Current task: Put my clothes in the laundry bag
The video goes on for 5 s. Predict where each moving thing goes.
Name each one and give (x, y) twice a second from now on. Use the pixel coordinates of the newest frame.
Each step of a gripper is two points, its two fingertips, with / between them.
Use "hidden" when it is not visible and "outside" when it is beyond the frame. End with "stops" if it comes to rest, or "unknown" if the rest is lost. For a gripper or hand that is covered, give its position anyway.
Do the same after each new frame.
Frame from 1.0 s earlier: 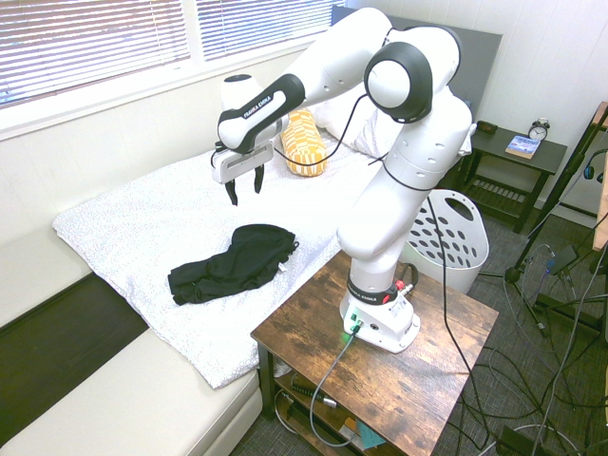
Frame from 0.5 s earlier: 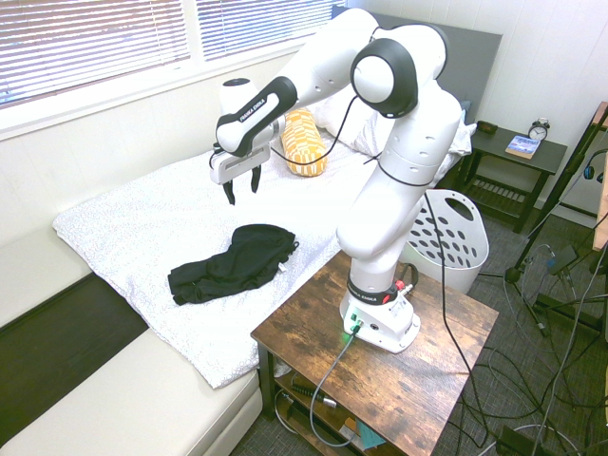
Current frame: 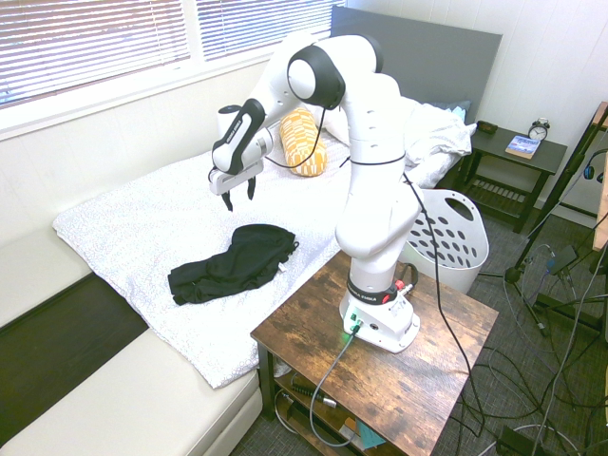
black garment: (238, 265) (238, 265) (238, 265) (238, 265) (238, 265) (238, 265) (238, 265) (238, 263) (238, 253) (248, 219) (286, 163)
robot gripper: (231, 211)/(251, 199) (239, 230)/(256, 218) (246, 243)/(261, 231) (250, 252)/(267, 238) (252, 253)/(268, 240) (257, 251)/(266, 245) (261, 249)/(264, 247) (261, 242)/(264, 240) (257, 212)/(261, 210) (256, 166)/(260, 164) (283, 110)/(288, 108)

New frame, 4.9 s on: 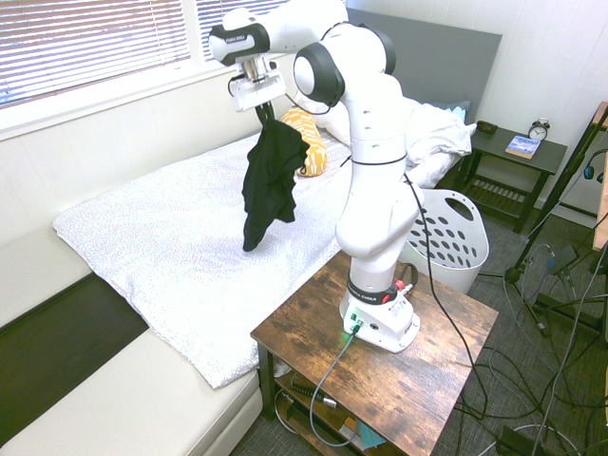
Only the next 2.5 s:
black garment: (272, 174) (326, 132) (371, 158) (415, 190) hidden hidden
robot gripper: (266, 126)/(271, 124) (331, 66)/(337, 64) (371, 104)/(377, 103) (410, 149)/(415, 149) (409, 186)/(416, 186) (407, 219)/(413, 219)

